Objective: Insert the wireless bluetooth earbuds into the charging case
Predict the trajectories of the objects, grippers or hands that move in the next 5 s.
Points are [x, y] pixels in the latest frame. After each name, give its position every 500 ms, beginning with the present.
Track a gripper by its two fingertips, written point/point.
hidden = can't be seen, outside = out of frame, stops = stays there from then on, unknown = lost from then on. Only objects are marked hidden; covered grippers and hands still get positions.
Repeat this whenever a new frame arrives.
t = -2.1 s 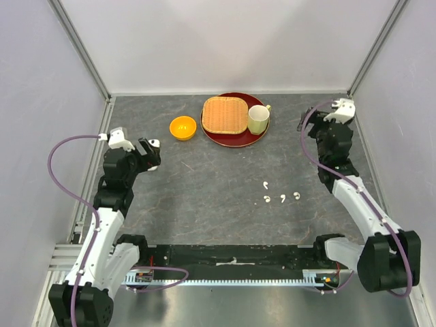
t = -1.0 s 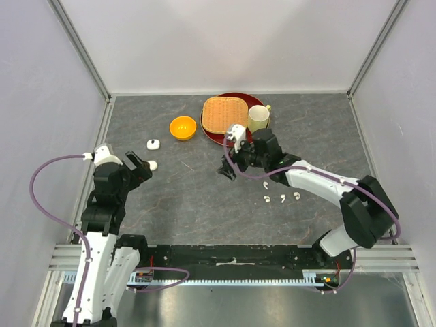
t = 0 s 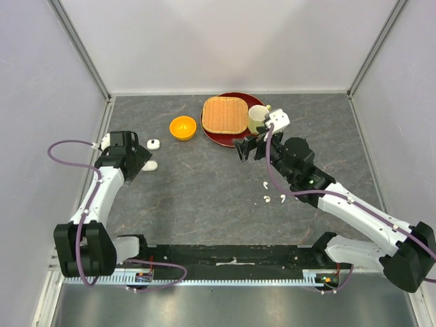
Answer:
white oval charging case: [149, 166] [149, 166] [149, 166] [149, 166] [149, 169] [163, 171] [195, 175] [203, 176] stops
robot's left gripper: [135, 175]/[148, 158] [140, 175]/[150, 157] [140, 175]/[148, 158] [140, 176]/[148, 161] [142, 174]/[146, 165] [157, 174]/[162, 167] [194, 180]/[204, 171] [185, 187]/[201, 174] [159, 184]/[176, 169] [151, 187]/[168, 173] [150, 188]/[168, 175]
robot's right gripper: [234, 139]/[256, 128] [243, 133]/[267, 126] [249, 131]/[273, 125] [251, 130]/[276, 124] [252, 130]/[276, 125] [251, 132]/[276, 127] [251, 152]/[271, 146] [240, 180]/[256, 169] [225, 188]/[238, 173] [203, 182]/[213, 166] [199, 185]/[208, 170]

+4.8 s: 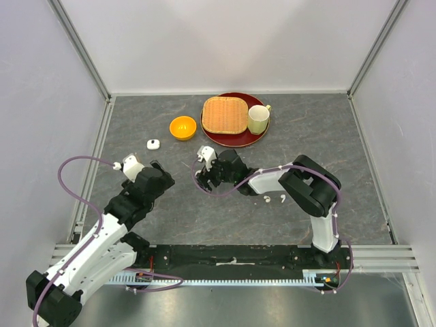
white oval charging case: [203, 176] [203, 176] [203, 177] [206, 175] [213, 172] [225, 178] [228, 180] [229, 178] [229, 178] [229, 177] [221, 174]
robot's left gripper: [150, 188]/[168, 175] [150, 188]/[168, 175] [150, 188]/[169, 176] [153, 186]/[172, 175] [179, 172]/[196, 173] [207, 174]/[217, 182] [216, 176]/[225, 183] [223, 178]/[230, 181] [226, 179]/[231, 181] [229, 179]/[232, 180] [218, 173]/[222, 175]
robot's right gripper: [197, 184]/[206, 168] [200, 184]/[208, 171] [201, 182]/[206, 173] [204, 183]/[209, 175] [213, 177]/[217, 167] [225, 188]/[228, 177] [225, 188]/[229, 178] [225, 185]/[229, 174] [225, 185]/[230, 175] [226, 185]/[231, 175] [228, 183]/[240, 163]

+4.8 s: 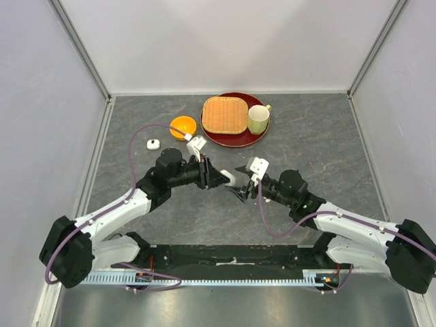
white oval charging case: [227, 177] [209, 166] [211, 153] [212, 161] [214, 172] stops
robot's left gripper: [226, 178]/[229, 179] [208, 166]/[212, 168] [211, 151]/[214, 155] [212, 167]/[215, 172] [215, 170]/[217, 176] [216, 171]/[218, 177] [216, 170]/[219, 176] [217, 170]/[219, 176] [219, 170]/[221, 175] stops
robot's right gripper: [226, 186]/[235, 169] [239, 167]/[258, 156] [249, 144]/[257, 156] [244, 150]/[246, 167] [230, 158]/[231, 176] [220, 163]/[219, 177] [218, 165]/[216, 178] [217, 168]/[215, 177] [218, 167]/[218, 176] [218, 166]/[217, 175] [216, 169]/[215, 178]

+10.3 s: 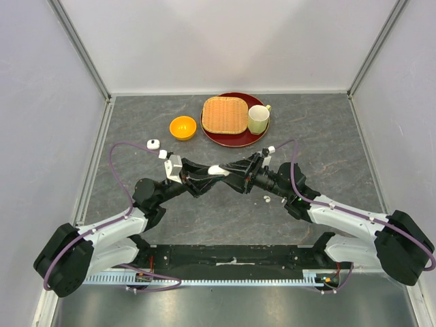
white oval charging case: [219, 171] [217, 171] [211, 175] [212, 175] [212, 177] [211, 178] [210, 179] [208, 178] [208, 175] [208, 172] [209, 171]
robot's left gripper: [222, 170]/[224, 176] [222, 170]/[224, 175] [214, 172]/[216, 178] [216, 174]/[218, 180] [218, 174]/[220, 181] [214, 176]/[216, 182] [214, 180]/[215, 187] [211, 178]/[213, 185] [211, 174]/[213, 181] [212, 172]/[215, 179] [213, 172]/[216, 178]
robot's right gripper: [219, 168]/[218, 176] [218, 166]/[218, 178] [225, 162]/[235, 165] [220, 177]/[236, 171] [219, 178]/[235, 172] [215, 178]/[229, 172] [214, 170]/[227, 165] [226, 158]/[239, 153] [215, 173]/[224, 173] [210, 173]/[217, 176] [211, 174]/[214, 176]

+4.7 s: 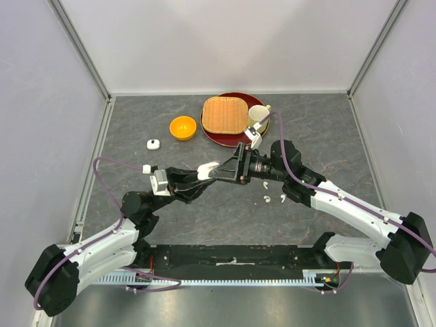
white oval charging case: [208, 171] [209, 170] [210, 170] [201, 170] [198, 172] [200, 173] [201, 174] [202, 174] stops
robot's left gripper: [213, 172]/[215, 178] [213, 171]/[216, 178] [214, 171]/[216, 177] [205, 169]/[208, 175] [200, 171]/[204, 177] [203, 174]/[206, 180] [204, 175]/[207, 181] stops
robot's right gripper: [210, 174]/[216, 177] [211, 174]/[214, 176] [211, 173]/[214, 175] [222, 170]/[231, 171] [260, 158]/[276, 162] [297, 186]/[306, 192] [298, 193]/[304, 197] [300, 192]/[306, 197] [297, 193]/[303, 197] [296, 192]/[300, 195] [296, 192]/[298, 194]

